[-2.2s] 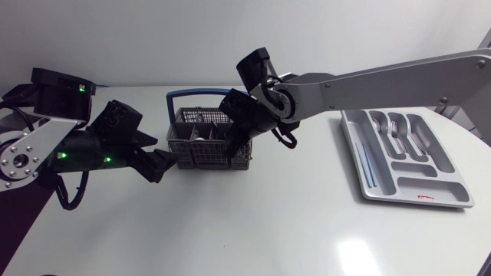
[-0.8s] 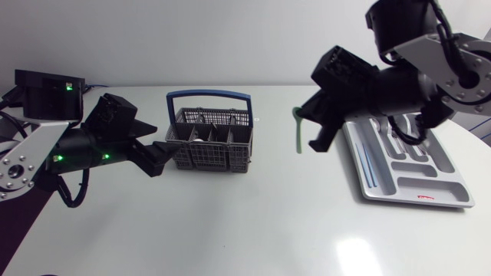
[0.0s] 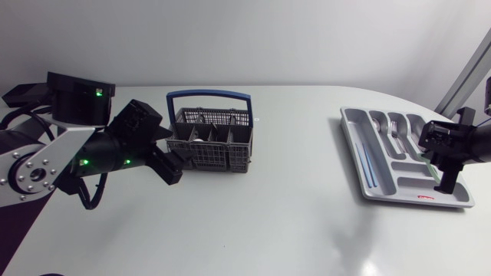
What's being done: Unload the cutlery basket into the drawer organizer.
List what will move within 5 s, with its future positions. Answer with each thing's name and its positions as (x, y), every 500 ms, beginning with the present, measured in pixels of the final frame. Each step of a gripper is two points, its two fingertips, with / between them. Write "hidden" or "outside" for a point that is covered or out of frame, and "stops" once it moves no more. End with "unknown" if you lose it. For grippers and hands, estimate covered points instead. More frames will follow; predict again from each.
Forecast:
light green spoon: (430, 167) (425, 185) (422, 196) (422, 197) (422, 197) (422, 197) (422, 197) (422, 197) hidden hidden hidden
small round metal spoon: hidden hidden hidden hidden hidden hidden hidden hidden (224, 123) (222, 127) (243, 153)
white spoon: (201, 148) (201, 148) (201, 148) (201, 148) (201, 148) hidden hidden hidden hidden (213, 144) hidden
robot's left gripper: (173, 132)/(197, 155) (175, 133)/(198, 156) (175, 119)/(197, 143) (196, 119)/(205, 139) (208, 115)/(209, 129) (214, 113)/(210, 125) (220, 121)/(214, 131) (220, 116)/(213, 126) (223, 94)/(216, 106) (203, 89)/(198, 106) (225, 136)/(225, 136)
robot's right gripper: (423, 159)/(423, 159) (428, 177)/(428, 177) (423, 180)/(432, 153) (387, 179)/(404, 147) (353, 181)/(371, 150) (344, 186)/(360, 156) (346, 194)/(362, 164) (348, 195)/(364, 165) (349, 199)/(365, 167) (343, 197)/(361, 162) (322, 200)/(343, 164)

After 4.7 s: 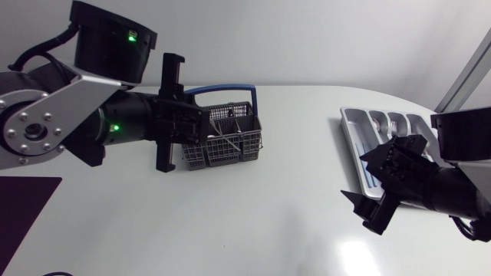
small round metal spoon: (223, 136) (255, 165) (276, 171) (282, 175) (279, 176) (291, 185) (339, 181) (385, 184) (423, 180) (422, 189) (422, 192)
robot's left gripper: (207, 105)/(204, 123) (235, 151)/(235, 151) (261, 162)/(261, 162) (261, 166)/(261, 166) (260, 169)/(260, 169) (264, 126)/(264, 127) (235, 90)/(249, 105) (232, 94)/(244, 111) (227, 100)/(237, 118) (223, 105)/(231, 124) (206, 107)/(213, 126)
robot's right gripper: (340, 195)/(360, 160) (307, 201)/(328, 164) (280, 195)/(298, 163) (275, 181)/(282, 167) (277, 178)/(278, 176) (281, 189)/(281, 189) (339, 182)/(339, 182) (381, 187)/(381, 187) (422, 184)/(422, 184) (422, 196)/(421, 189) (427, 195)/(431, 166)

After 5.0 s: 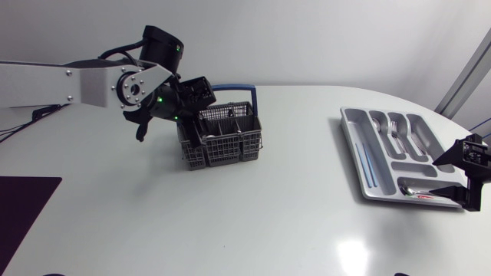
white spoon: (213, 144) (213, 144) (213, 144) (213, 144) (213, 143) (213, 141) (216, 143) (219, 144) (222, 145) stops
robot's left gripper: (206, 107)/(213, 126) (203, 114)/(207, 128) (206, 123)/(209, 136) (210, 126)/(212, 138) (211, 123)/(213, 134) (205, 125)/(207, 133) (208, 128)/(210, 136) (213, 127)/(214, 137) (221, 127)/(220, 138) (223, 135)/(223, 137) (215, 127)/(215, 127)
robot's right gripper: (427, 195)/(431, 166) (386, 197)/(391, 164) (356, 199)/(361, 165) (345, 199)/(351, 165) (343, 204)/(349, 170) (343, 209)/(348, 175) (342, 211)/(348, 175) (342, 210)/(348, 175) (341, 209)/(347, 174) (341, 211)/(347, 177) (339, 213)/(345, 177)

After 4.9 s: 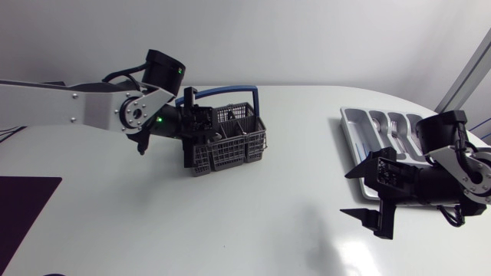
white spoon: (221, 143) (237, 142) (252, 141) (266, 141) (274, 141) (273, 142) (271, 144) (322, 156) (372, 168) (420, 181) (433, 192)
robot's left gripper: (217, 133)/(217, 133) (203, 85)/(203, 85) (243, 120)/(243, 120) (266, 123)/(266, 123) (272, 126)/(272, 126) (270, 126)/(270, 126) (275, 118)/(275, 118) (251, 70)/(251, 70) (233, 81)/(252, 99) (242, 102)/(253, 126) (244, 110)/(250, 137)
robot's right gripper: (340, 215)/(345, 179) (337, 194)/(351, 158) (313, 177)/(336, 143) (278, 169)/(300, 142) (269, 143)/(279, 133) (273, 141)/(274, 140) (269, 145)/(270, 145) (289, 157)/(289, 157) (373, 171)/(373, 171) (434, 179)/(434, 179) (438, 196)/(442, 180)

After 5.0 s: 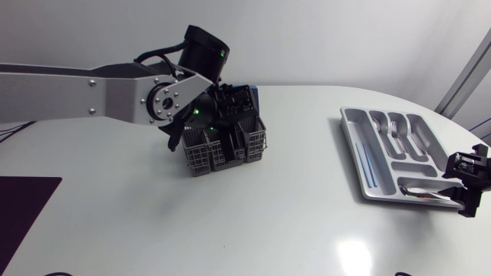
oval metal spoon: hidden hidden hidden hidden hidden hidden hidden (237, 128) (248, 111) (258, 105) (264, 141)
robot's left gripper: (244, 110)/(250, 137) (251, 123)/(251, 140) (247, 119)/(246, 129) (247, 125)/(246, 133) (244, 125)/(243, 132) (247, 125)/(246, 132) (243, 130)/(243, 130) (237, 113)/(237, 113) (242, 87)/(242, 87) (265, 89)/(265, 89) (279, 111)/(279, 111)
robot's right gripper: (438, 196)/(442, 180) (428, 199)/(438, 171) (405, 205)/(415, 176) (398, 209)/(407, 180) (396, 209)/(405, 180) (396, 209)/(405, 180) (395, 212)/(403, 183) (394, 214)/(403, 185) (384, 205)/(397, 178) (362, 164)/(379, 151) (312, 144)/(327, 156)

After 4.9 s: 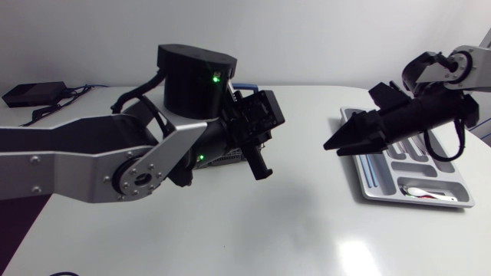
oval metal spoon: (262, 140) (272, 143) (279, 144) (282, 145) (285, 146) (283, 145) (281, 147) (320, 152) (388, 158) (436, 178) (441, 192)
robot's left gripper: (278, 113)/(278, 113) (286, 129)/(286, 129) (287, 138)/(287, 138) (294, 147)/(294, 147) (294, 147)/(294, 147) (296, 148)/(296, 148) (294, 138)/(298, 162) (258, 98)/(273, 138) (230, 90)/(249, 127) (214, 90)/(234, 123) (204, 91)/(225, 122)
robot's right gripper: (323, 149)/(337, 157) (282, 132)/(297, 149) (279, 129)/(289, 142) (275, 132)/(286, 144) (273, 138)/(281, 147) (272, 140)/(275, 144) (267, 144)/(268, 144) (294, 151)/(294, 151) (375, 157)/(375, 157) (440, 187)/(440, 187) (442, 196)/(442, 196)

